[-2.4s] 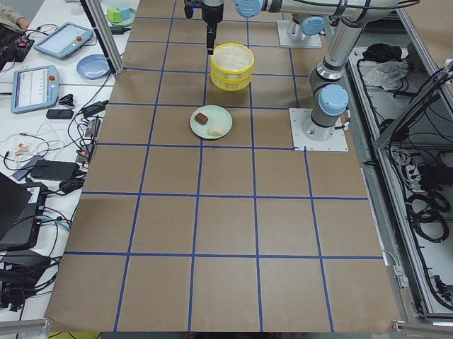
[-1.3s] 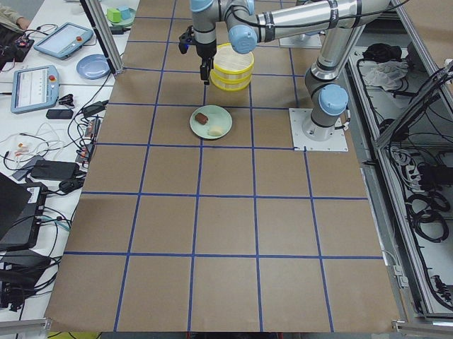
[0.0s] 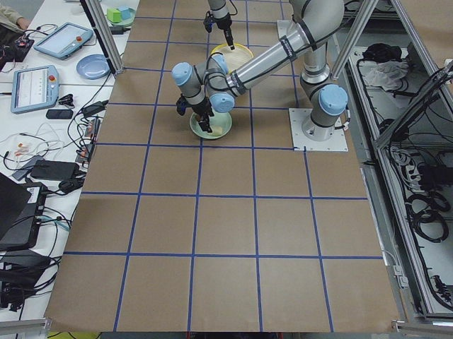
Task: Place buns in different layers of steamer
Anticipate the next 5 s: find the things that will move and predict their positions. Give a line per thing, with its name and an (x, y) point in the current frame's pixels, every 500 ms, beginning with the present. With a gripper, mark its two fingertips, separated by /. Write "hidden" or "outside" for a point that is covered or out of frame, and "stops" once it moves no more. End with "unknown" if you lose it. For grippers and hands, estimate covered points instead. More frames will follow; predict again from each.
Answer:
white bun: (215, 131) (215, 131) (215, 130) (214, 114) (212, 98) (213, 84) (221, 79) (229, 73) (238, 69) (243, 72) hidden
yellow steamer layer: (232, 62) (231, 57) (229, 52) (227, 35) (224, 17) (222, 3) (222, 3) (222, 3) (222, 2) hidden hidden
robot's left gripper: (211, 131)/(213, 117) (215, 134)/(217, 120) (218, 134)/(219, 124) (216, 131)/(216, 129) (209, 114)/(209, 113) (217, 78)/(217, 77) (233, 57)/(233, 56) (236, 62)/(236, 61) (237, 66)/(236, 57) (233, 67)/(232, 54) (211, 93)/(215, 79)
robot's right gripper: (234, 50)/(233, 41) (234, 49)/(233, 46) (229, 38)/(229, 37) (221, 5)/(221, 4) outside outside outside outside outside outside (225, 3)/(225, 2)

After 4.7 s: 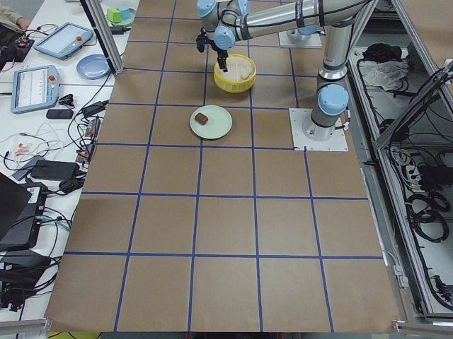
brown bun: (202, 119) (202, 119) (202, 119) (202, 119) (202, 118) (204, 105) (206, 92) (209, 79) (217, 69) (226, 59) (235, 52)
robot's left gripper: (225, 73)/(226, 60) (205, 102)/(210, 88) (193, 118)/(200, 104) (200, 124)/(206, 110) (202, 125)/(208, 110) (203, 122)/(206, 117) (201, 114)/(202, 111) (210, 84)/(211, 81) (230, 48)/(230, 46) (238, 48)/(238, 47) (237, 54)/(237, 52)
robot's right gripper: outside (227, 13)/(227, 12) (232, 42)/(231, 40) (232, 48)/(232, 47) (233, 49)/(233, 48) (234, 50)/(233, 48) (223, 39)/(220, 30) (219, 10)/outside outside outside outside

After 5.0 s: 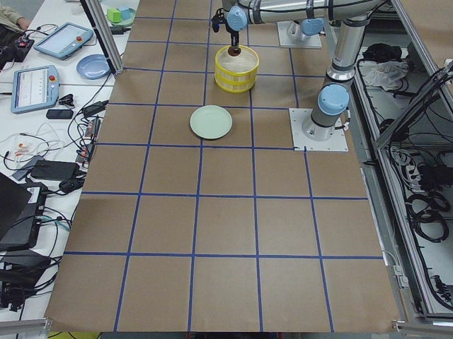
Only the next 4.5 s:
brown bun: (234, 51) (239, 61) stops
robot's left gripper: (237, 53)/(237, 52) (236, 58)/(236, 53) (232, 59)/(232, 47) (218, 61)/(219, 47) (211, 61)/(212, 46) (210, 71)/(210, 55) (211, 75)/(211, 59) (214, 76)/(214, 60) (212, 68)/(213, 53) (208, 62)/(209, 48)

